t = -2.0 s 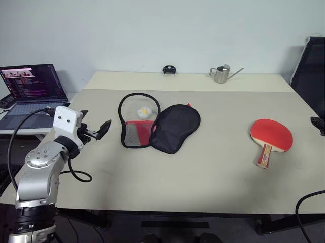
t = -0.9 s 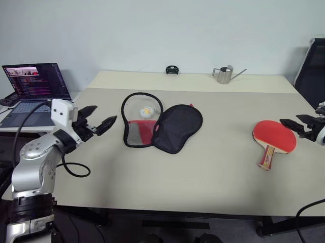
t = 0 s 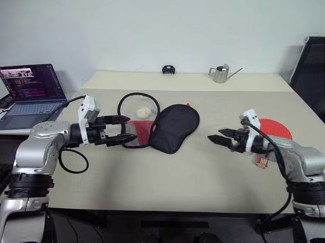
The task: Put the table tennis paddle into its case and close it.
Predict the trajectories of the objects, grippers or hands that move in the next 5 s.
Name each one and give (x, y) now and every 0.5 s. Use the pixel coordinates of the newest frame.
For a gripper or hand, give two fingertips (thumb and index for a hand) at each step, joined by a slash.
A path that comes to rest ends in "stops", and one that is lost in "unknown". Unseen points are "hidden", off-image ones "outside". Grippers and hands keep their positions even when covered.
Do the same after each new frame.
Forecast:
black and red paddle case: (156, 124) (155, 124) (154, 124) (154, 124) (165, 125) (172, 126) (180, 127) (184, 128) stops
white plush zipper charm: (144, 112) (143, 112) (141, 112) (141, 112) (145, 112) (150, 112) (154, 112) stops
left gripper: (131, 119)/(138, 136) (125, 118)/(132, 135) (124, 118)/(132, 136) (124, 118)/(132, 135) (130, 120)/(137, 138) (140, 121)/(146, 139) (150, 121)/(155, 140) (158, 121)/(163, 141) (161, 121)/(166, 141) (167, 121)/(171, 141) (173, 120)/(175, 141)
right gripper: (207, 137)/(218, 131) (180, 145)/(190, 139) (170, 144)/(179, 135) (168, 143)/(174, 139) (186, 143)/(190, 139) (197, 142)/(201, 139) (208, 142)/(211, 138) (216, 139)/(221, 136) (225, 130)/(235, 126) (241, 135)/(256, 131) (250, 144)/(267, 143)

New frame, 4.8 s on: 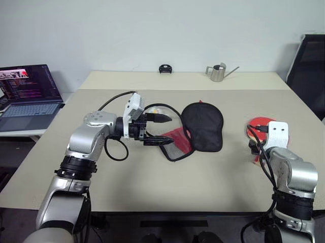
red table tennis paddle: (267, 137) (265, 137) (263, 137) (259, 135) (241, 118) (215, 111) (202, 115) (199, 118) stops
left gripper: (172, 119)/(174, 140) (173, 120)/(175, 141) (172, 120)/(174, 141) (164, 118)/(166, 138) (155, 115)/(160, 135) (152, 115)/(157, 134) (153, 116)/(158, 135) (153, 116)/(159, 134) (154, 116)/(159, 134) (152, 116)/(158, 135) (142, 117)/(152, 132)
right gripper: (250, 143)/(267, 142) (251, 146)/(267, 146) (251, 147)/(265, 148) (252, 146)/(263, 146) (236, 132)/(246, 132) (213, 126)/(222, 125) (201, 131)/(210, 130) (199, 134)/(208, 134) (196, 135)/(209, 134) (193, 131)/(212, 129) (198, 130)/(214, 122)

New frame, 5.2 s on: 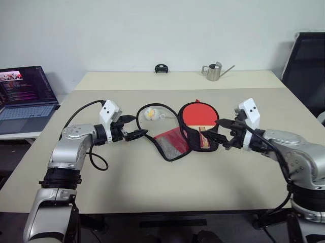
black and red paddle case: (180, 129) (181, 129) (182, 129) (192, 125) (203, 123) (201, 125) (202, 125) (200, 125) (197, 125) (194, 125) (194, 128)
left gripper: (136, 117)/(148, 130) (125, 124)/(140, 133) (133, 125)/(146, 132) (165, 116)/(178, 126) (184, 107)/(198, 118) (170, 106)/(183, 117) (161, 107)/(169, 121) (156, 106)/(164, 122) (155, 106)/(162, 122) (153, 109)/(160, 125) (147, 121)/(153, 139)
right gripper: (200, 132)/(215, 121) (207, 129)/(220, 115) (207, 129)/(220, 115) (212, 129)/(226, 116) (214, 127)/(230, 116) (212, 127)/(227, 119) (214, 128)/(227, 117) (209, 130)/(222, 118) (204, 131)/(213, 122) (200, 133)/(206, 128) (202, 136)/(206, 133)

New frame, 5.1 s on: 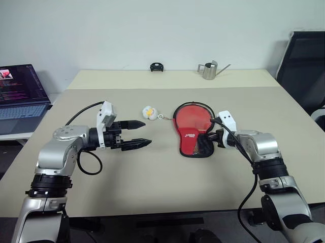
red table tennis paddle: (194, 123) (191, 134) (192, 145) (194, 154) (196, 157) stops
black and red paddle case: (194, 128) (192, 140) (194, 153) (196, 164) (197, 167) stops
white plush zipper charm: (150, 113) (154, 114) (160, 120) (164, 127) (165, 128) stops
left gripper: (146, 124)/(152, 141) (153, 140)/(156, 160) (157, 151)/(158, 173) (160, 157)/(159, 181) (160, 159)/(158, 184) (160, 161)/(157, 186) (160, 157)/(160, 180) (160, 152)/(162, 174) (157, 143)/(163, 161) (151, 128)/(162, 140) (156, 116)/(171, 124)
right gripper: (203, 137)/(206, 134) (202, 147)/(206, 145) (205, 161)/(209, 158) (208, 172)/(212, 169) (209, 175)/(213, 172) (209, 177)/(214, 174) (205, 167)/(213, 162) (201, 158)/(213, 149) (191, 153)/(204, 141) (181, 156)/(193, 144) (175, 156)/(186, 144)

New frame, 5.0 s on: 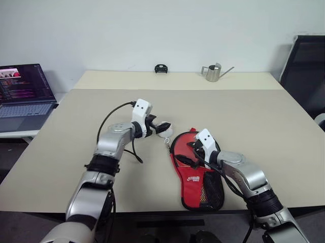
white plush zipper charm: (165, 130) (165, 130) (166, 130) (167, 129) (170, 128) (170, 127) (175, 120) (184, 118) (186, 115) (186, 115) (190, 119)
white VR controller: hidden hidden hidden hidden hidden hidden hidden (29, 106) (54, 95) (62, 89) hidden
left gripper: (156, 116)/(171, 124) (161, 126)/(176, 134) (160, 128)/(171, 134) (162, 128)/(172, 133) (165, 127)/(174, 132) (167, 125)/(174, 131) (171, 119)/(178, 123) (180, 116)/(187, 121) (183, 112)/(191, 118) (182, 112)/(190, 119) (187, 116)/(194, 123)
right gripper: (175, 156)/(186, 144) (173, 155)/(186, 143) (173, 153)/(187, 143) (174, 153)/(188, 144) (174, 154)/(187, 145) (174, 156)/(187, 148) (177, 158)/(190, 152) (180, 163)/(193, 157) (180, 166)/(193, 160) (179, 167)/(192, 160) (177, 165)/(190, 159)
human hand on the left: outside outside outside outside outside outside outside (35, 88)/(34, 98) (56, 76)/(59, 85) (54, 78)/(57, 85) (34, 100)/(32, 102)

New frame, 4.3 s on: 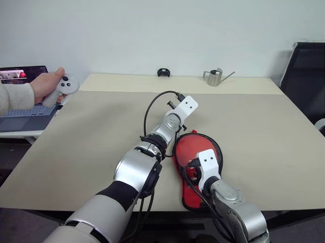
white plush zipper charm: (184, 113) (189, 117) (193, 122) (196, 124) stops
left gripper: (181, 111)/(188, 117) (185, 115)/(193, 121) (189, 119)/(197, 125) (187, 120)/(200, 132) (185, 126)/(197, 141) (183, 133)/(195, 150) (190, 142)/(199, 159) (195, 145)/(203, 163) stops
right gripper: (180, 167)/(192, 160) (178, 166)/(191, 159) (176, 165)/(189, 158) (179, 162)/(193, 153) (196, 157)/(209, 147) (212, 153)/(224, 140) (222, 149)/(234, 136) (215, 135)/(228, 124) (196, 122)/(210, 117) (187, 123)/(201, 118) (189, 124)/(199, 120)
human hand on the left: (62, 69)/(67, 78) (42, 91)/(42, 96) (22, 113)/(17, 113) outside outside outside outside outside outside outside outside

